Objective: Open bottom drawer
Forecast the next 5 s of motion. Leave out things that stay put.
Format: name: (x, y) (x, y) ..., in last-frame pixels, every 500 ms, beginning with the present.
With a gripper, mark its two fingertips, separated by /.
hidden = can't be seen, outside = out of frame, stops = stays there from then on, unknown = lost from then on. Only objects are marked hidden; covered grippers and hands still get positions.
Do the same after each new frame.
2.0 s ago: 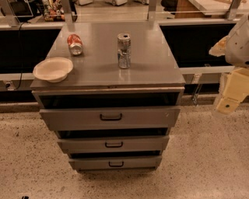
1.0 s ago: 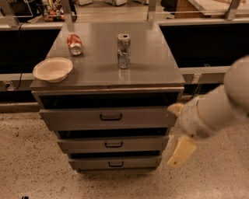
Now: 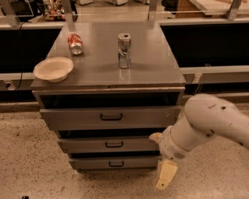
robot gripper with yellow fingers: (150, 137)/(160, 188) (143, 147)/(155, 196) (143, 151)/(153, 197) (143, 158)/(154, 197) (141, 159)/(152, 197) (139, 158)/(147, 197) (137, 159)/(144, 197) (137, 158)/(142, 195) (137, 156)/(141, 190) (137, 154)/(140, 186) (139, 152)/(139, 183)

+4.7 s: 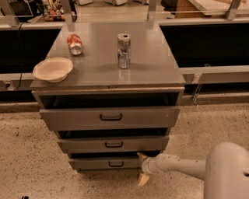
grey drawer with black handle: (116, 162) (116, 162) (116, 162) (115, 167) (115, 170) (115, 172) (115, 172) (115, 172) (115, 172) (115, 172) (115, 175)
robot gripper with yellow fingers: (137, 153)/(140, 185) (139, 152)/(138, 181) (139, 154)/(137, 175) (139, 165)/(139, 177) (140, 173)/(141, 188) (142, 175)/(145, 197) (143, 170)/(151, 197) (142, 170)/(148, 197) (141, 173)/(145, 196) (140, 176)/(142, 193) (140, 182)/(142, 196)

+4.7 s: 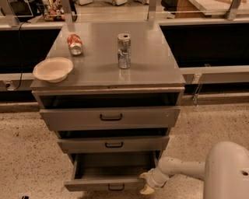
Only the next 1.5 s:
grey drawer with black handle: (115, 172) (115, 176) (115, 178) (115, 178)
robot gripper with yellow fingers: (140, 176)/(141, 192) (140, 184)/(142, 197) (140, 182)/(147, 197) (140, 177)/(152, 197)

